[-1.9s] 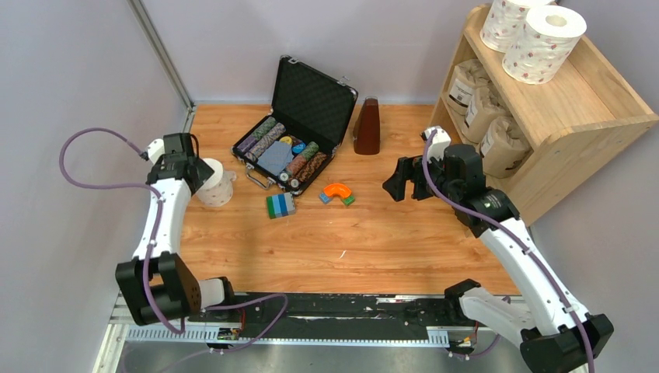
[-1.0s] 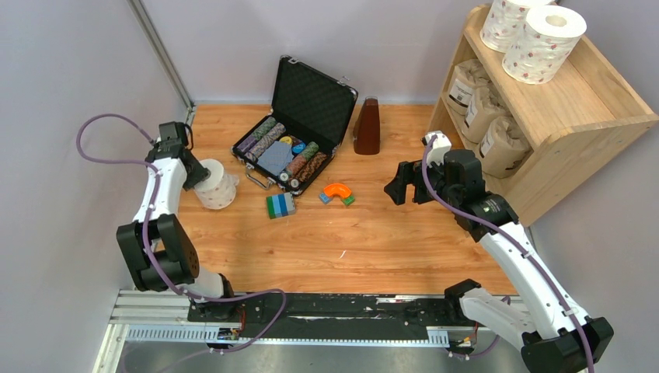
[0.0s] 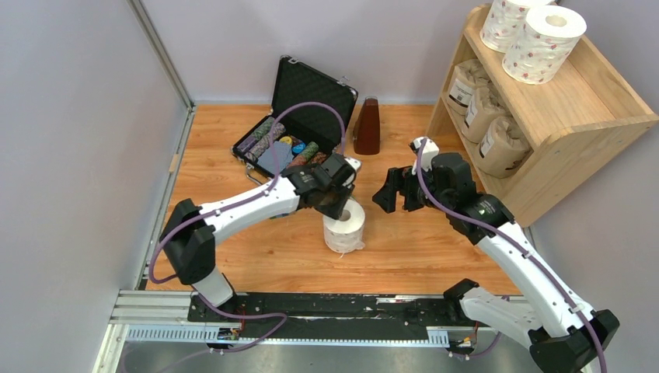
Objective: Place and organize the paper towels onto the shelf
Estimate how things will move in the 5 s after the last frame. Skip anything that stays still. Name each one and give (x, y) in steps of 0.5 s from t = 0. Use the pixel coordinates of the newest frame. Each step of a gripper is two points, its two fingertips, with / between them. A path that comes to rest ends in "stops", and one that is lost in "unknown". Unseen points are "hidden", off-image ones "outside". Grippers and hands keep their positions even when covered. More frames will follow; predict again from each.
white patterned paper towel roll: (344, 227) (353, 227) (352, 227) (354, 227) (353, 222) (351, 215) (388, 166) (475, 99) (552, 61) (583, 81) (555, 83)
robot's left gripper: (331, 209)/(339, 213) (333, 206)/(351, 216) (280, 184)/(310, 189) (213, 201)/(246, 195) (201, 213)/(235, 206) (203, 212)/(236, 206) (204, 213)/(238, 207) (207, 211)/(241, 206) stops
robot's right gripper: (374, 198)/(399, 191) (370, 207)/(395, 198) (353, 225)/(375, 211) (334, 233)/(353, 217) (333, 238)/(348, 224) (338, 225)/(345, 218) (362, 169)/(373, 163) (441, 98)/(457, 94) (511, 62)/(531, 62) (539, 80)/(559, 83) (510, 82)/(527, 83)

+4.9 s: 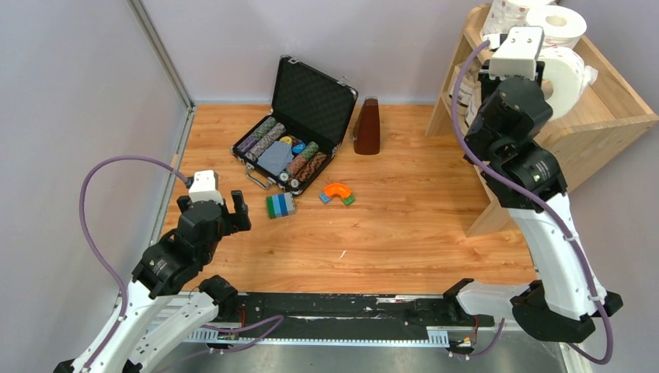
white patterned paper towel roll: (555, 82) (553, 86) (569, 76) (590, 68) (589, 73) (601, 79) (593, 78) (585, 76) (579, 81) (574, 89) (573, 88)
robot's right gripper: (516, 82)/(534, 83) (514, 79)/(544, 82) (531, 67)/(571, 73) (547, 52)/(591, 60) (544, 64)/(594, 72) (565, 67)/(596, 73) (568, 69)/(615, 78) (558, 53)/(605, 59) (558, 70)/(618, 83) (551, 107)/(598, 125) (545, 103)/(585, 119)

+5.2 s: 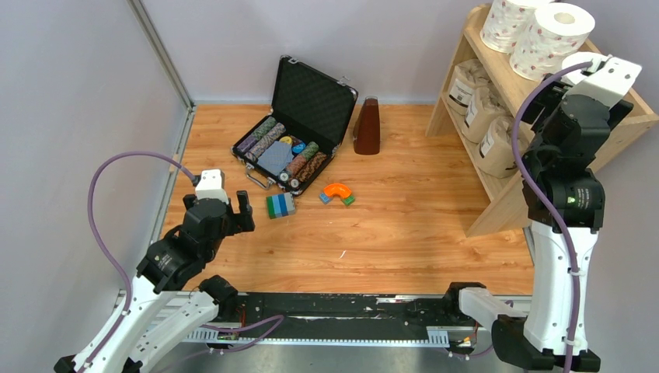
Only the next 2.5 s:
robot's left gripper: (217, 210)/(250, 208) (217, 210)/(250, 208) (216, 210)/(249, 208) (216, 210)/(249, 208) (210, 210)/(244, 207) (177, 216)/(209, 207)
robot's right gripper: (551, 100)/(591, 116) (558, 90)/(598, 106) (540, 86)/(581, 98) (512, 87)/(557, 93) (498, 144)/(549, 149) (475, 211)/(517, 215)

